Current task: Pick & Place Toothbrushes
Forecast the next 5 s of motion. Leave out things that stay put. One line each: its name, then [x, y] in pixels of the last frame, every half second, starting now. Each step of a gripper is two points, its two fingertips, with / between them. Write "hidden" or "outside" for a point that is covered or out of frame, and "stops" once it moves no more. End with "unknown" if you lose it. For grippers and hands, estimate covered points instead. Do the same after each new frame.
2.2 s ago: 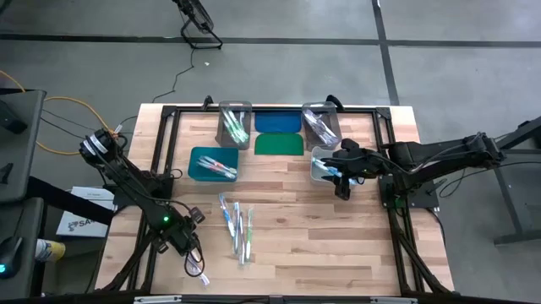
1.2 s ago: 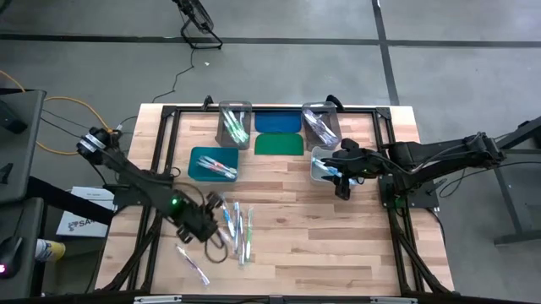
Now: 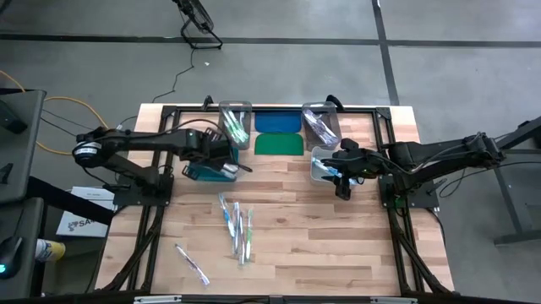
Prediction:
robot's left gripper: [206, 154]/[206, 154] [207, 161]/[207, 161] [208, 157]/[205, 162] [208, 155]/[205, 161] [210, 159]/[207, 166] [211, 182]/[207, 189] [202, 212]/[197, 219] [193, 232]/[186, 237] [187, 252]/[179, 256] [189, 252]/[182, 256] [191, 253]/[185, 258]
robot's right gripper: [322, 177]/[324, 166] [322, 177]/[324, 166] [322, 177]/[324, 166] [322, 177]/[324, 166] [324, 179]/[328, 169] [325, 187]/[328, 177] [320, 201]/[323, 191] [309, 224]/[311, 214] [303, 231]/[305, 221] [300, 234]/[303, 224] [301, 235]/[303, 225]

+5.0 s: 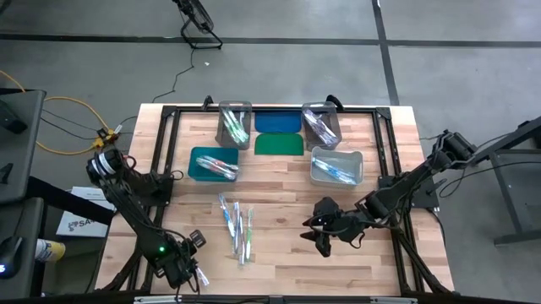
purple wrapped toothbrush: [193, 264] [193, 267] [221, 242] [249, 217] [276, 192] [270, 163] [264, 139] [262, 129] [265, 129] [273, 126] [288, 113]
robot's left gripper: [191, 253]/[185, 258] [188, 255]/[188, 256] [199, 248]/[199, 248] [246, 221]/[246, 221] [270, 181]/[269, 181] [270, 155]/[270, 156] [263, 131]/[263, 132] [260, 123]/[260, 124] [266, 124]/[266, 124] [271, 127]/[271, 128] [269, 114]/[268, 126]
robot's right gripper: [301, 235]/[303, 225] [304, 239]/[306, 229] [306, 245]/[307, 234] [297, 243]/[299, 231] [296, 224]/[300, 212] [280, 195]/[286, 184] [271, 157]/[278, 147] [265, 135]/[269, 124] [264, 132]/[267, 120] [265, 130]/[266, 125] [271, 120]/[271, 119]

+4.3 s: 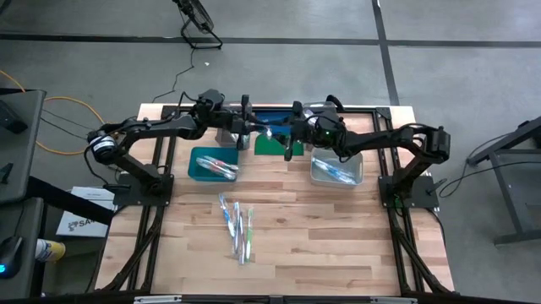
purple wrapped toothbrush: [267, 131] [282, 118] [298, 106] [303, 111] [309, 116] [315, 122] [316, 123] stops
robot's left gripper: [269, 126]/[269, 127] [271, 126]/[271, 130] [259, 105]/[258, 119] [248, 104]/[248, 116] [248, 105]/[247, 117] [248, 106]/[247, 117] [247, 106]/[247, 118] [246, 109]/[245, 121] [232, 152]/[227, 163] [226, 194]/[217, 202] [227, 212]/[217, 219]
robot's right gripper: [264, 131]/[266, 122] [266, 126]/[266, 125] [292, 110]/[293, 109] [316, 111]/[317, 111] [319, 121]/[319, 121] [320, 125]/[321, 124] [318, 126]/[321, 123] [323, 121]/[329, 116] [322, 141]/[327, 134] [324, 175]/[326, 165] [326, 207]/[327, 197]

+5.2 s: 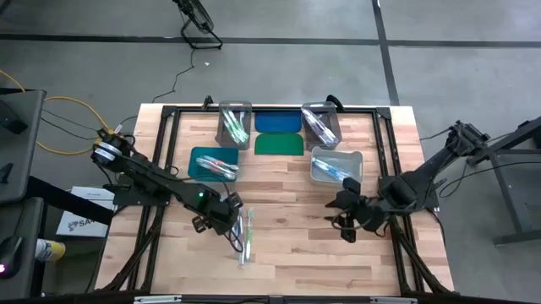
light blue wrapped toothbrush: [227, 217] [230, 217] [237, 215] [266, 197] [289, 169] [290, 162] [289, 163] [292, 164] [307, 165] [322, 166] [331, 167]
robot's left gripper: [231, 215]/[221, 221] [229, 217]/[222, 221] [234, 223]/[233, 224] [277, 200]/[277, 200] [292, 170]/[292, 170] [292, 164]/[292, 164] [291, 165]/[291, 165] [291, 159]/[289, 163] [269, 136]/[265, 145] [261, 132]/[257, 141] [260, 134]/[256, 143]
robot's right gripper: [325, 217]/[326, 206] [323, 222]/[324, 212] [323, 222]/[324, 212] [320, 202]/[323, 192] [303, 180]/[307, 170] [297, 175]/[298, 163] [283, 176]/[284, 165] [286, 165]/[287, 163] [304, 146]/[304, 145] [326, 152]/[326, 151] [326, 164]/[327, 163]

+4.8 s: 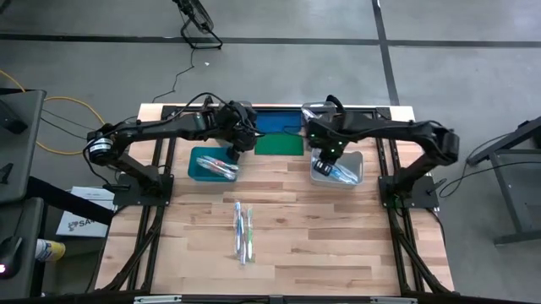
blue wrapped toothbrush: [238, 228] [238, 228] [238, 228] [238, 228] [238, 228] [238, 228] [234, 228] [234, 226] [257, 215] [292, 200] [305, 194]
robot's left gripper: [261, 133]/[256, 142] [260, 134]/[255, 143] [253, 141]/[248, 150] [240, 175]/[232, 182] [241, 200]/[232, 203] [242, 207]/[232, 209] [235, 208]/[232, 209] [229, 205]/[228, 205] [254, 194]/[254, 194] [284, 178]/[283, 178] [297, 174]/[297, 174]
robot's right gripper: [326, 160]/[326, 159] [325, 163]/[326, 162] [331, 166]/[336, 158] [327, 165]/[331, 157] [320, 180]/[322, 170] [317, 190]/[319, 180] [317, 192]/[319, 182] [320, 193]/[322, 183] [320, 194]/[323, 184] [315, 195]/[318, 185] [305, 190]/[308, 179]

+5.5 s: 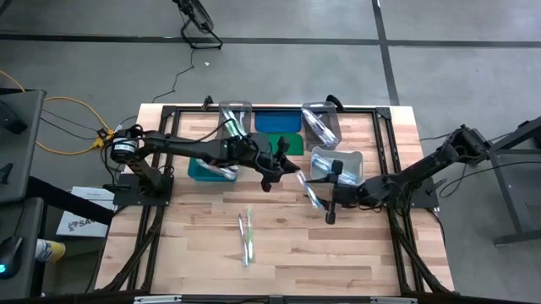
blue wrapped toothbrush: [309, 190] [314, 187] [312, 173] [332, 163] [332, 165] [332, 168] stops
robot's left gripper: [299, 170]/[299, 170] [299, 170]/[298, 171] [293, 153]/[289, 164] [264, 148]/[258, 158] [260, 149]/[254, 160] [259, 150]/[253, 161] [257, 150]/[252, 161] [256, 158]/[250, 168] [242, 193]/[232, 200] [247, 220]/[236, 224] [244, 226]/[233, 230]
robot's right gripper: [303, 195]/[305, 183] [304, 188]/[305, 185] [304, 174]/[304, 173] [320, 150]/[320, 149] [328, 152]/[329, 151] [331, 160]/[331, 159] [329, 166]/[330, 162] [330, 166]/[334, 157] [334, 173]/[337, 163] [334, 190]/[337, 179] [336, 206]/[339, 195]

